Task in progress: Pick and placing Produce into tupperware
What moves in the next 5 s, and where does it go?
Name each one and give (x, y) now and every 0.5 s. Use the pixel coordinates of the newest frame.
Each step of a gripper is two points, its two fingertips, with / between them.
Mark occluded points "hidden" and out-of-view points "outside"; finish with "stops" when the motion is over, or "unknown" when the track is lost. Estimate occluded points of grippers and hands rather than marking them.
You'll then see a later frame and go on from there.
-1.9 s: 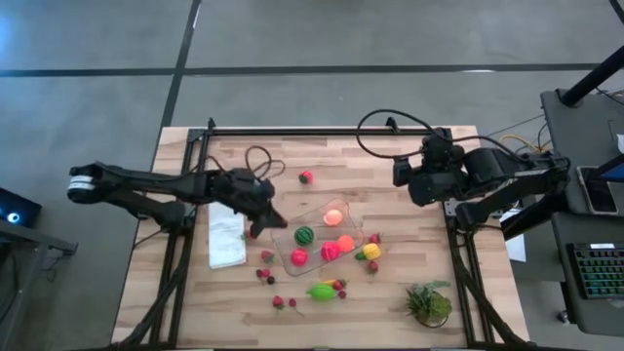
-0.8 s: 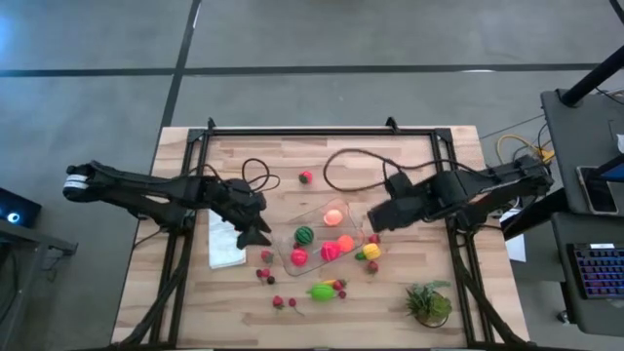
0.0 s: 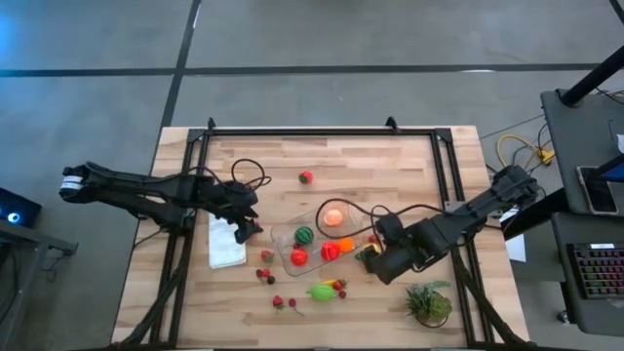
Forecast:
robot's right gripper: (370, 252)/(392, 241) (377, 255)/(392, 243) (374, 248)/(389, 242) (383, 242)/(402, 248) (375, 245)/(390, 235) (372, 255)/(381, 234) (375, 263)/(381, 240) (370, 267)/(374, 244) (367, 263)/(371, 243) (367, 262)/(372, 242) (365, 268)/(369, 248)

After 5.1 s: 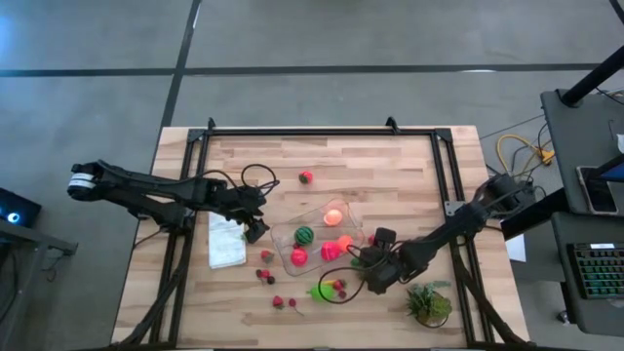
yellow toy pineapple: (364, 258) (362, 260) (359, 264) (358, 264) (344, 252) (328, 236) (320, 231) (319, 231) (323, 231) stops
robot's left gripper: (263, 215)/(269, 227) (263, 215)/(269, 227) (263, 215)/(269, 227) (264, 215)/(269, 227) (263, 215)/(269, 227) (257, 213)/(262, 226) (255, 214)/(258, 229) (266, 213)/(271, 225) (264, 217)/(274, 224) (257, 216)/(267, 224) (247, 229)/(257, 239)
robot's right gripper: (366, 268)/(369, 249) (364, 267)/(368, 251) (363, 274)/(368, 261) (362, 275)/(366, 262) (340, 239)/(345, 226) (333, 234)/(342, 218) (323, 221)/(335, 211) (359, 231)/(370, 220) (370, 231)/(379, 219) (383, 216)/(393, 204) (402, 203)/(413, 196)

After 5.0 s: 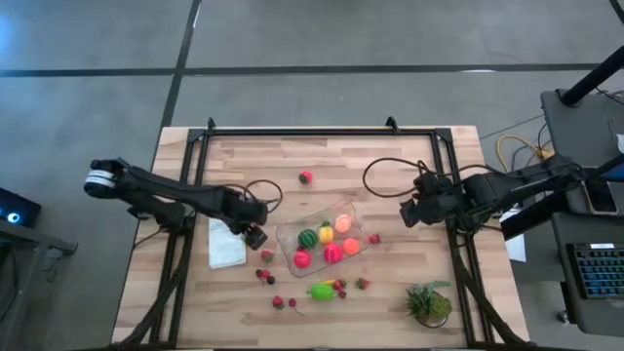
red toy strawberry: hidden hidden hidden hidden (293, 223) hidden (293, 244) stops
robot's left gripper: (247, 229)/(257, 239) (247, 232)/(256, 242) (248, 235)/(254, 241) (259, 222)/(264, 228) (293, 221)/(296, 228) (301, 230)/(305, 239) (302, 225)/(306, 237) (299, 225)/(304, 237) (297, 220)/(301, 232) stops
robot's right gripper: (402, 203)/(413, 196) (396, 206)/(407, 198) (393, 208)/(404, 200) (392, 208)/(403, 200) (391, 210)/(402, 202) (391, 214)/(401, 206) (397, 231)/(402, 218) (381, 239)/(383, 224) (376, 240)/(375, 225) (377, 247)/(377, 232) (375, 248)/(375, 234)

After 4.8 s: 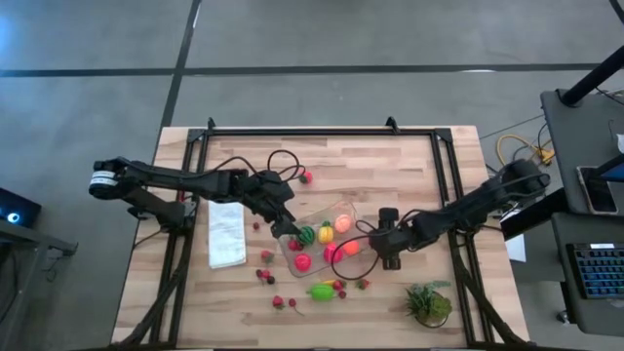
robot's left gripper: (295, 219)/(300, 231) (295, 220)/(300, 231) (295, 220)/(300, 231) (295, 221)/(299, 233) (289, 224)/(291, 236) (277, 220)/(284, 228) (250, 210)/(263, 215) (246, 221)/(261, 226) (251, 226)/(263, 231) (253, 225)/(259, 228) (260, 225)/(262, 226)
robot's right gripper: (376, 248)/(375, 233) (372, 245)/(373, 233) (374, 243)/(375, 235) (369, 227)/(372, 219) (344, 231)/(347, 221) (359, 191)/(368, 181) (379, 189)/(389, 180) stops

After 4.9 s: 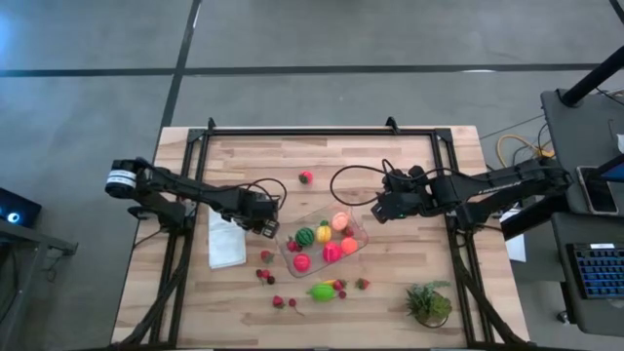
robot's left gripper: (257, 226)/(260, 227) (278, 200)/(280, 201) (313, 235)/(314, 237) (321, 240)/(327, 246) (320, 234)/(325, 243) (285, 232)/(286, 242) (276, 238)/(277, 247) (281, 241)/(282, 249) stops
robot's right gripper: (378, 192)/(387, 184) (377, 193)/(386, 184) (376, 197)/(384, 188) (376, 200)/(384, 190) (382, 224)/(387, 212) (368, 259)/(375, 250) (363, 286)/(369, 273) (367, 298)/(372, 284) (363, 298)/(370, 279) (361, 294)/(369, 274) (356, 299)/(363, 281)

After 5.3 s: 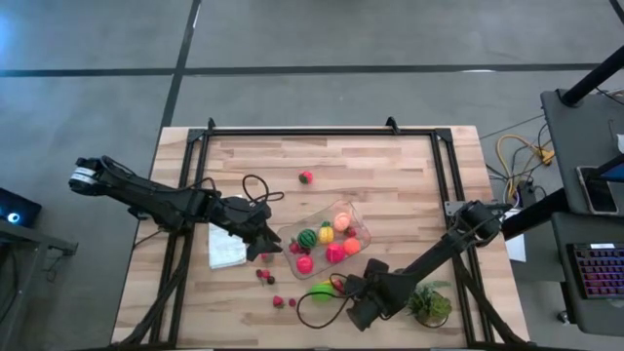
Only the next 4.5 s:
robot's left gripper: (281, 241)/(282, 249) (281, 241)/(282, 249) (279, 239)/(280, 247) (279, 238)/(279, 246) (288, 199)/(293, 203) (295, 183)/(304, 185) (297, 174)/(307, 180) (298, 169)/(307, 175) (300, 173)/(309, 180) (303, 172)/(313, 178)
robot's right gripper: (358, 298)/(363, 283) (360, 295)/(364, 286) (354, 268)/(360, 260) (340, 221)/(350, 214) (353, 192)/(368, 182) (369, 163)/(387, 153) (375, 153)/(393, 145) (377, 149)/(395, 142) stops

